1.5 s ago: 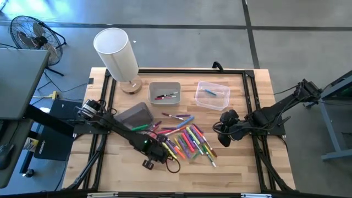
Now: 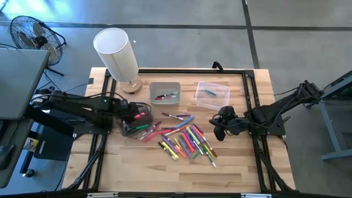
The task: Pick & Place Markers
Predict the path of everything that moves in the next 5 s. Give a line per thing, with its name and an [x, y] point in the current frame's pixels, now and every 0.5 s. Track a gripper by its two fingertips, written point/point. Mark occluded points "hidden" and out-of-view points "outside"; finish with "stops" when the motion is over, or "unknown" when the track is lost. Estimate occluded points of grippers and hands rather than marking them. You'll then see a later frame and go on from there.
black-capped marker: [167, 151] [167, 151] [167, 151] [167, 151] [167, 151] [167, 151] [167, 151] [165, 152] [158, 157] [152, 161] [144, 169]
yellow highlighter: [170, 150] [170, 150] [170, 150] [170, 150] [170, 150] [170, 150] [170, 150] [169, 151] [162, 155] [156, 160] [148, 165]
purple highlighter: [170, 145] [170, 145] [170, 145] [170, 145] [170, 145] [170, 145] [169, 145] [168, 147] [162, 150] [157, 154] [150, 158]
orange marker: [178, 151] [178, 151] [178, 151] [178, 151] [179, 151] [179, 151] [179, 151] [179, 151] [176, 154] [172, 158] [172, 158]
robot's left gripper: [135, 118]/[136, 119] [134, 114]/[136, 120] [142, 106]/[144, 112] [148, 116]/[148, 116] [149, 133]/[149, 133] [147, 140]/[147, 140] stops
robot's right gripper: [209, 121]/[209, 121] [208, 117]/[208, 117] [208, 117]/[208, 117] [203, 121]/[203, 121] [199, 129]/[199, 129] [195, 142]/[195, 142] [199, 150]/[202, 146] [198, 152]/[201, 149] stops

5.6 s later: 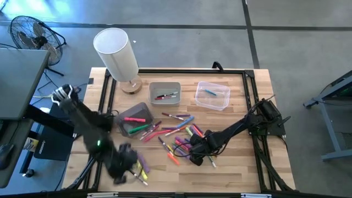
blue-capped marker: hidden hidden hidden [192, 127] [174, 91] [166, 91] [167, 97] [166, 101] stops
yellow highlighter: [141, 169] [140, 170] [141, 169] [146, 166] [151, 163] [157, 158] [164, 155] stops
purple highlighter: [143, 163] [146, 161] [150, 159] [154, 157] [161, 153] [164, 150] stops
robot's left gripper: [133, 170]/[133, 170] [127, 186]/[127, 186] [130, 182]/[130, 182] [129, 180]/[129, 180] [128, 181]/[128, 181] [129, 181]/[129, 181] [147, 162]/[147, 162] [162, 143]/[162, 143] [171, 128]/[171, 128] [181, 123]/[181, 123] [185, 128]/[184, 132]
robot's right gripper: [198, 149]/[198, 148] [198, 149]/[198, 148] [198, 148]/[199, 148] [197, 132]/[197, 131] [179, 97]/[179, 96] [170, 93]/[171, 90] [183, 93]/[183, 91] [217, 106]/[217, 106] [226, 128]/[226, 128] [217, 138]/[217, 138] [215, 138]/[215, 138]

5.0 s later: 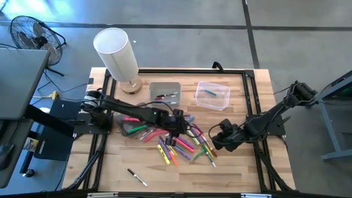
robot's left gripper: [185, 128]/[184, 132] [187, 138]/[185, 143] [184, 139]/[182, 144] [186, 138]/[183, 143] [187, 136]/[185, 141] [186, 137]/[184, 142] [186, 137]/[184, 143] [184, 141]/[184, 143] [183, 142]/[182, 145] stops

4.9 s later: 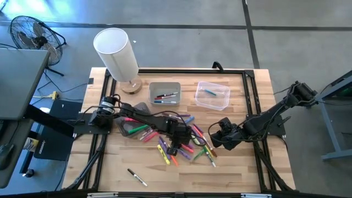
red-pink marker: [185, 146] [185, 145] [187, 142] [183, 128] [163, 117] [142, 115] [139, 115] stops
brown-capped marker: [210, 148] [210, 148] [210, 148] [214, 147] [217, 145] [221, 143] [225, 141] [230, 138] [234, 134] [237, 130] [239, 130]
robot's left gripper: [183, 142]/[182, 147] [184, 140]/[182, 144] [184, 140]/[183, 142] [183, 127]/[183, 129] [157, 117]/[158, 119] [138, 118]/[139, 120] [132, 118]/[136, 123] [139, 112]/[143, 116] [159, 130]/[159, 130] [163, 138]/[163, 138] [164, 138]/[164, 138]
robot's right gripper: [213, 136]/[213, 136] [213, 136]/[213, 136] [213, 136]/[213, 136] [213, 134]/[213, 134] [213, 131]/[213, 131] [209, 129]/[209, 129] [208, 127]/[208, 127] [207, 127]/[207, 127] [215, 131]/[215, 131] [231, 123]/[232, 122] [235, 126]/[238, 123]

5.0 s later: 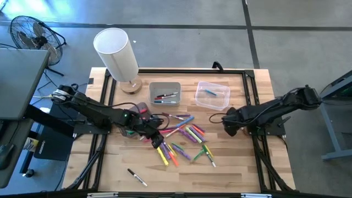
brown-capped marker: [239, 130] [236, 131] hidden hidden hidden hidden hidden [167, 91] stops
robot's left gripper: [164, 138]/[164, 138] [163, 140]/[163, 140] [159, 136]/[159, 136] [149, 126]/[149, 126] [142, 119]/[142, 119] [137, 119]/[137, 119] [139, 114]/[139, 118] [146, 112]/[147, 118] [157, 121]/[157, 127] [163, 125]/[163, 131] [163, 129]/[164, 134]
robot's right gripper: [235, 126]/[238, 123] [231, 127]/[232, 126] [219, 128]/[219, 128] [185, 109]/[185, 109] [159, 90]/[159, 90] [163, 95]/[165, 93] [172, 102]/[174, 99] [180, 114]/[181, 113] [192, 123]/[192, 123] [210, 126]/[210, 126] [213, 127]/[213, 127]

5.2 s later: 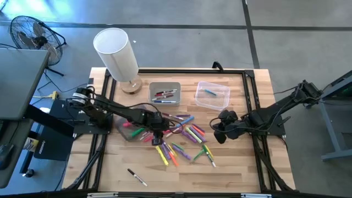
pink marker: [133, 123] [138, 129] [142, 132] stops
dark gray container: [133, 123] [135, 127] [137, 130] stops
green marker: [140, 130] [144, 133] [148, 136] stops
robot's left gripper: [164, 129]/[164, 135] [165, 129]/[165, 134] [167, 128]/[167, 134] [167, 129]/[167, 135] [169, 130]/[169, 132] [172, 129]/[172, 129] [172, 130]/[172, 131] [172, 130]/[172, 135] [171, 133]/[171, 136] [170, 131]/[171, 132] [190, 111]/[191, 112]
robot's right gripper: [213, 127]/[213, 127] [213, 127]/[213, 127] [212, 127]/[212, 127] [212, 127]/[212, 127] [212, 127]/[212, 127] [212, 127]/[212, 127] [212, 127]/[212, 127] [212, 127]/[212, 127] [212, 129]/[212, 129] [218, 134]/[218, 134] [218, 138]/[218, 138]

